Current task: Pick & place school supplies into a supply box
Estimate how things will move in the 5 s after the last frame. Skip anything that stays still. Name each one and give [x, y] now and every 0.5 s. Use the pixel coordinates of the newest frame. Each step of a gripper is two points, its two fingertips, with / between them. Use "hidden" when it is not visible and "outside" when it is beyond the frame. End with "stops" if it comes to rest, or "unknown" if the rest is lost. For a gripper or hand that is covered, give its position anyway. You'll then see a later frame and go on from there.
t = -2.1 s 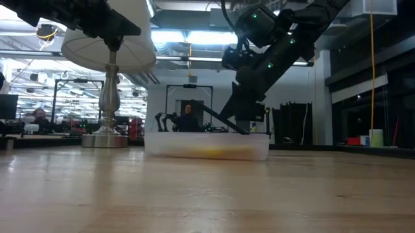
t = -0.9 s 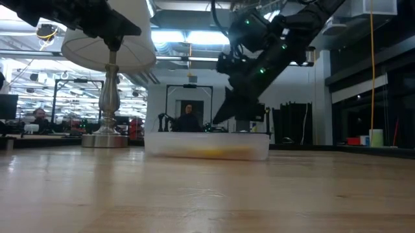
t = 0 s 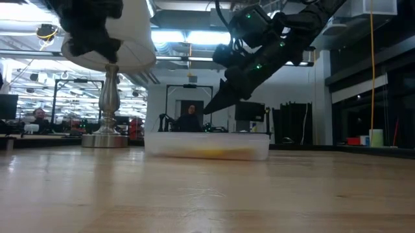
robot's left gripper: [117, 61]/[117, 61] [29, 79]/[29, 79] outside outside outside outside outside outside outside outside outside
robot's right gripper: [205, 112]/[205, 112] [205, 112]/[205, 112] [205, 112]/[205, 112] [202, 107]/[202, 107] [199, 104]/[199, 104] [190, 88]/[190, 88] [189, 87]/[189, 88] [188, 82]/[188, 83] stops

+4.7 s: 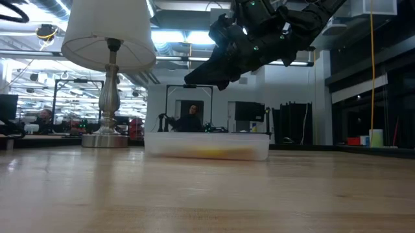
dark thick pen: hidden hidden hidden hidden hidden hidden [47, 83] [83, 72] [136, 58] [169, 67] [190, 84]
robot's left gripper: outside outside outside outside outside outside [50, 95]/[51, 95] [94, 58]/[94, 57] [153, 45]/[153, 44] [182, 55]/[182, 55] [201, 84]/[201, 83]
robot's right gripper: [187, 80]/[187, 80] [187, 79]/[187, 80] [187, 80]/[187, 80] [187, 80]/[187, 81] [187, 79]/[187, 80] [187, 79]/[186, 80] [204, 62]/[204, 63] [218, 59]/[218, 60] [255, 50]/[254, 52] [265, 48]/[265, 50] [262, 62]/[262, 63]

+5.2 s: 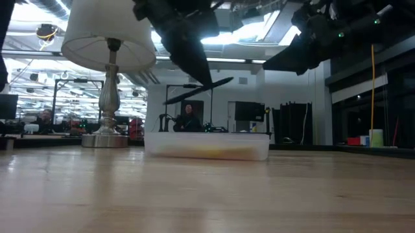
dark thick pen: [198, 91] [205, 121] [213, 141] [217, 145] stops
robot's left gripper: [208, 85]/[208, 85] [211, 116]/[211, 116] [213, 111]/[212, 111] [199, 84]/[198, 83] [181, 83]/[181, 83] [180, 85]/[180, 85] stops
robot's right gripper: [263, 66]/[263, 67] [262, 68]/[262, 69] [262, 69]/[262, 70] [262, 70]/[262, 70] [263, 73]/[263, 74] [254, 88]/[255, 89] [257, 106]/[259, 107] [261, 113]/[265, 114] [259, 118]/[269, 120] [256, 136]/[267, 138] [255, 139]/[266, 141]

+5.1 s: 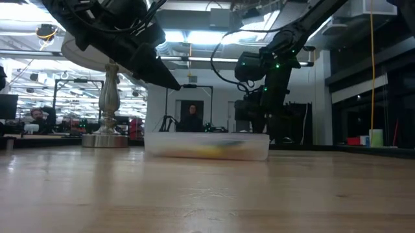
dark slim pen: [219, 151] [219, 151] [219, 151] [219, 151] [219, 151] [219, 151] [219, 151] [219, 151] [219, 151] [219, 151] [230, 152]
dark thick pen: [217, 145] [217, 145] [217, 145] [217, 145] [217, 145] [217, 145] [217, 145] [217, 145] [217, 145] [217, 145] [229, 146]
translucent supply box with pink lid: [207, 146] [207, 146] [207, 146] [207, 146] [207, 146] [207, 146] [207, 146] [207, 146] [207, 146] [207, 146] [218, 145]

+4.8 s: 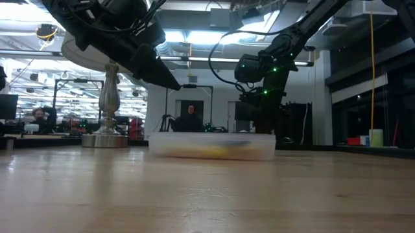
dark slim pen: [225, 151] [239, 152] hidden hidden hidden hidden hidden hidden hidden hidden hidden
dark thick pen: [223, 145] [238, 147] [245, 150] [246, 150] [247, 150] [249, 150] hidden hidden hidden hidden hidden
translucent supply box with pink lid: [212, 146] [226, 145] [226, 140] [224, 132] [222, 126] [225, 125] [230, 124] [231, 124] [226, 122] [223, 121] [217, 120]
robot's left gripper: [179, 87]/[179, 87] [180, 86]/[180, 86] [180, 83]/[180, 83] [177, 60]/[177, 60] [173, 78]/[173, 78] [175, 94]/[176, 94] [181, 94]/[181, 94] [181, 93]/[181, 93] [182, 92]/[182, 92] [182, 93]/[182, 93] [181, 104]/[181, 103]
robot's right gripper: [258, 141]/[259, 141] [261, 134]/[261, 134] [256, 120]/[256, 120] [252, 107]/[252, 107] [249, 88]/[249, 88] [249, 86]/[249, 86] [249, 85]/[249, 85] [248, 85]/[248, 85] [243, 85]/[244, 85] [242, 85]/[243, 85] [235, 82]/[236, 82]

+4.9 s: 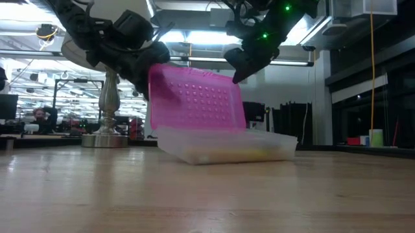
translucent supply box with pink lid: [217, 120] [218, 121] [218, 121] [218, 122] [219, 119] [222, 116] [229, 127] [233, 138] stops
robot's left gripper: [181, 99]/[181, 99] [184, 104]/[184, 104] [184, 104]/[184, 103] [184, 103]/[184, 103] [192, 88]/[192, 88] [194, 81]/[194, 81] [195, 70]/[195, 70] [196, 54]/[196, 54] [162, 40]/[162, 39] [131, 32]/[131, 32] [119, 35]/[119, 35]
robot's right gripper: [235, 82]/[236, 82] [233, 85]/[234, 84] [230, 86]/[231, 85] [228, 82]/[233, 79] [238, 58]/[243, 57] [245, 58]/[251, 56] [248, 50]/[253, 49] [246, 54]/[249, 55] [251, 60]/[251, 60] [273, 58]/[273, 58] [293, 45]/[293, 45]

